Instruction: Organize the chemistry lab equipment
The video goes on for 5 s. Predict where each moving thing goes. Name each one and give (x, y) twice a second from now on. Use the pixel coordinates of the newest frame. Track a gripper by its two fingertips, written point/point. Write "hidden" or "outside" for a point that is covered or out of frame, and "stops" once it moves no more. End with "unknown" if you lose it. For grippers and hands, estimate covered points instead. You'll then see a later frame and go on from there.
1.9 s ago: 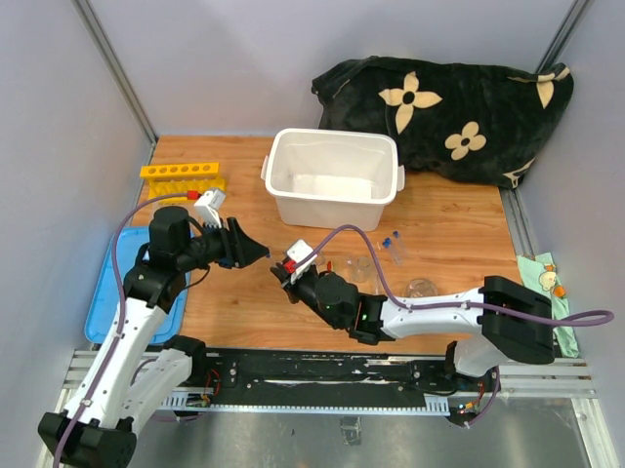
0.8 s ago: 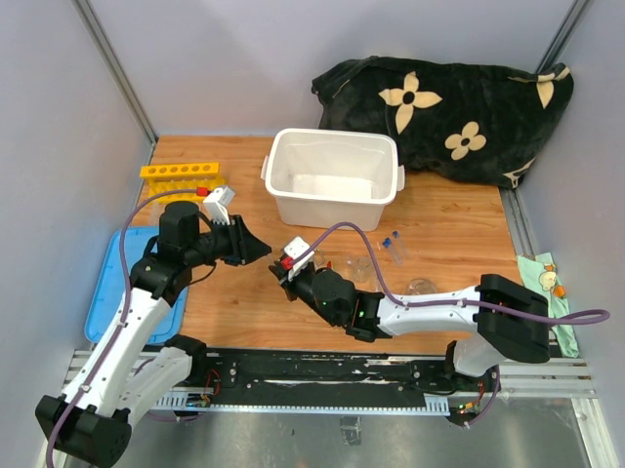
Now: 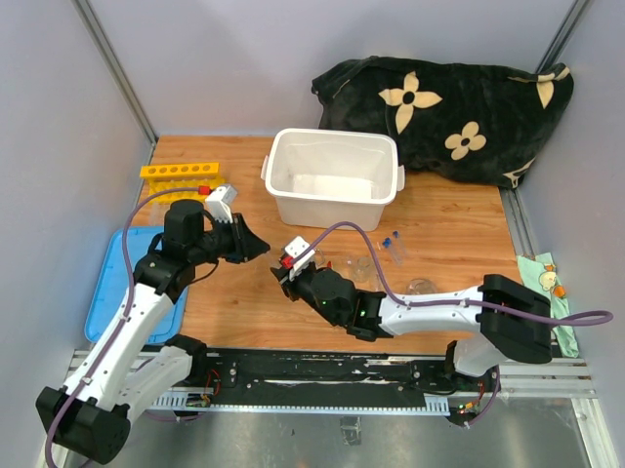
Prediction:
blue-capped test tube: (270, 255) (255, 247) (215, 215) hidden hidden hidden hidden hidden hidden hidden hidden
robot's left gripper: (266, 245)/(269, 245) (251, 233)/(254, 233) (208, 203)/(212, 202) (183, 183)/(186, 182) (176, 186)/(179, 184) (175, 190)/(178, 188) (175, 196)/(178, 195) (175, 196)/(178, 194) (175, 199)/(177, 197) (179, 204)/(181, 203) (182, 204)/(186, 202)
robot's right gripper: (271, 267)/(277, 261) (282, 268)/(292, 259) (325, 270)/(336, 262) (345, 262)/(357, 255) (360, 260)/(372, 254) (366, 260)/(378, 254) (369, 259)/(381, 254) (372, 258)/(385, 253) (375, 258)/(387, 253) stops

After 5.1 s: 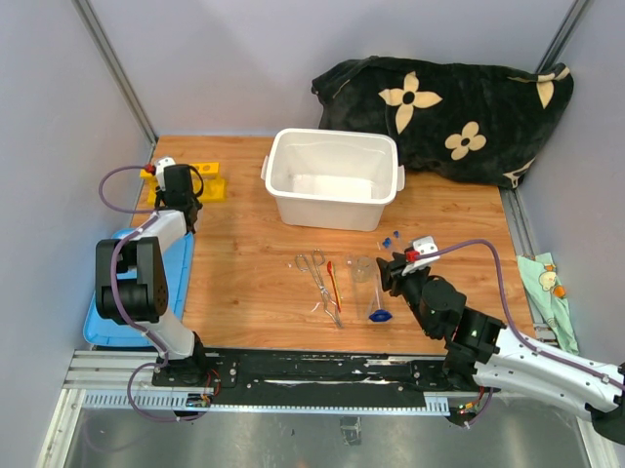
blue-capped test tube: (400, 245) (400, 245) (400, 245) (400, 245) (400, 245) (400, 245) (401, 245) hidden hidden (394, 219) (366, 228)
robot's left gripper: (179, 207)/(187, 202) (168, 199)/(186, 189) (192, 181)/(209, 173) (233, 203)/(249, 200) (238, 209)/(254, 207) (240, 211)/(255, 209) (241, 212)/(256, 210) (241, 211)/(256, 209) (242, 210)/(257, 208) (244, 212)/(259, 210) (255, 212)/(269, 210)
robot's right gripper: (379, 256)/(392, 252) (376, 259)/(388, 254) (406, 233)/(423, 232) (407, 244)/(419, 244) (404, 242)/(415, 242) (400, 241)/(410, 240) (403, 244)/(411, 244) (402, 246)/(409, 246) (403, 248)/(407, 248) (409, 225)/(412, 225) (352, 268)/(354, 266)

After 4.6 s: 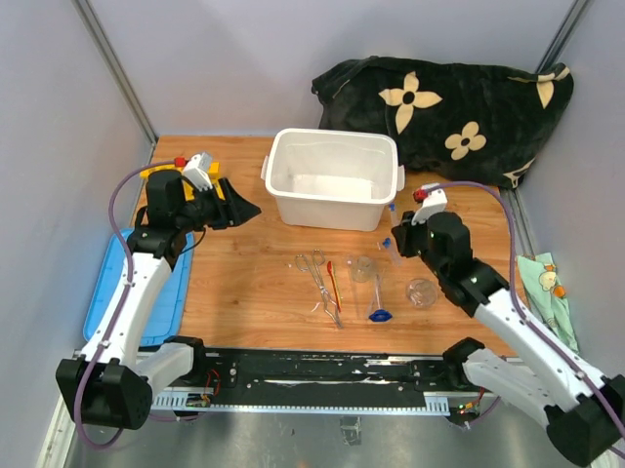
blue-capped test tube: (394, 219) (356, 231) (317, 243) (303, 246) (298, 249) (297, 252) (297, 251) (296, 250) (293, 250) (266, 236) (218, 214)
robot's left gripper: (245, 211)/(260, 209) (259, 214)/(272, 212) (271, 241)/(282, 239) (283, 245)/(292, 243) (289, 235)/(298, 233) (293, 236)/(300, 235) (293, 239)/(298, 239) (293, 240)/(297, 239) (293, 239)/(295, 239) (277, 227)/(280, 227) (207, 203)/(211, 202)
robot's right gripper: (395, 228)/(398, 227) (338, 273)/(340, 271) (314, 254)/(316, 252) (307, 252)/(309, 250) (301, 260)/(303, 258) (300, 259)/(302, 257) (301, 259)/(303, 256) (300, 259)/(303, 257) (300, 259)/(303, 256) (302, 265)/(309, 258) (332, 267)/(339, 261)

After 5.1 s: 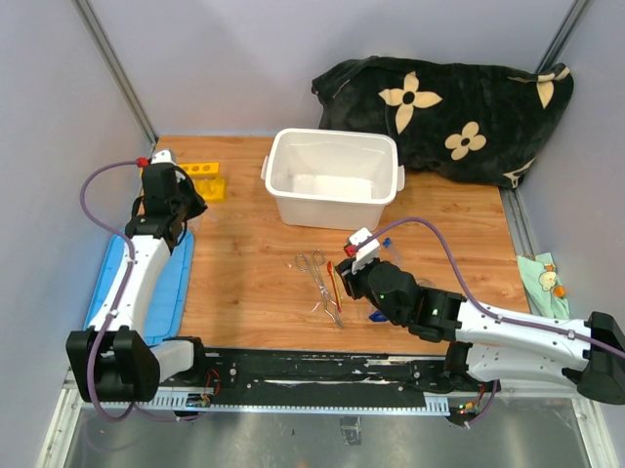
robot's left gripper: (197, 201)/(201, 199) (161, 197)/(165, 195) (154, 194)/(157, 192) (166, 203)/(169, 200) (169, 203)/(172, 201) (166, 200)/(170, 198) (167, 198)/(170, 196) (169, 201)/(172, 199) (172, 202)/(175, 200) (172, 203)/(175, 201) (170, 206)/(180, 200)
robot's right gripper: (336, 266)/(344, 260) (351, 264)/(360, 258) (354, 262)/(363, 256) (359, 258)/(369, 253) (361, 257)/(371, 252) (363, 255)/(372, 251) stops

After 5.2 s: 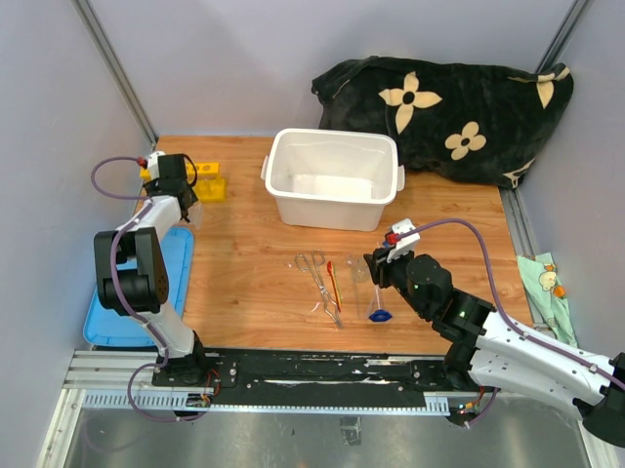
blue-capped test tube: hidden hidden (394, 252) (394, 252) (394, 251) (396, 250) (397, 249) (398, 248) (404, 242) (412, 233) (371, 249)
robot's left gripper: (166, 208)/(182, 198) (159, 185)/(177, 172) (240, 202)/(257, 197) (258, 221)/(274, 220) (263, 225)/(277, 225) (264, 226)/(278, 226) (265, 230)/(279, 230) (265, 231)/(280, 231) (266, 231)/(280, 231) (272, 232)/(285, 231) (281, 223)/(293, 222)
robot's right gripper: (366, 253)/(375, 249) (369, 255)/(379, 250) (394, 232)/(407, 230) (399, 247)/(408, 246) (395, 255)/(403, 254) (397, 253)/(405, 253) (402, 250)/(410, 249) (402, 251)/(409, 251) (402, 251)/(405, 251) (412, 241)/(415, 241) (360, 274)/(362, 272)

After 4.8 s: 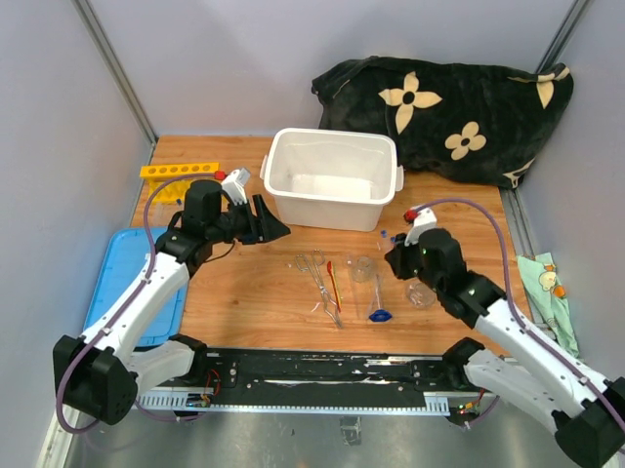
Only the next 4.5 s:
blue-capped test tube: (390, 246) (342, 253) (314, 257) (312, 257) (310, 256) (309, 256) (307, 255) (285, 238) (228, 214) hidden
robot's left gripper: (277, 231)/(289, 229) (288, 225)/(298, 224) (292, 251)/(301, 249) (300, 247)/(309, 245) (306, 242)/(310, 241) (306, 243)/(309, 242) (303, 242)/(305, 241) (283, 226)/(286, 226) (211, 193)/(215, 192) (162, 186)/(166, 183)
robot's right gripper: (387, 255)/(390, 254) (331, 278)/(334, 276) (317, 262)/(320, 260) (313, 263)/(316, 261) (312, 263)/(315, 262) (312, 264)/(314, 262) (310, 265)/(314, 262) (316, 266)/(323, 260) (337, 269)/(344, 264) (344, 268)/(351, 263)

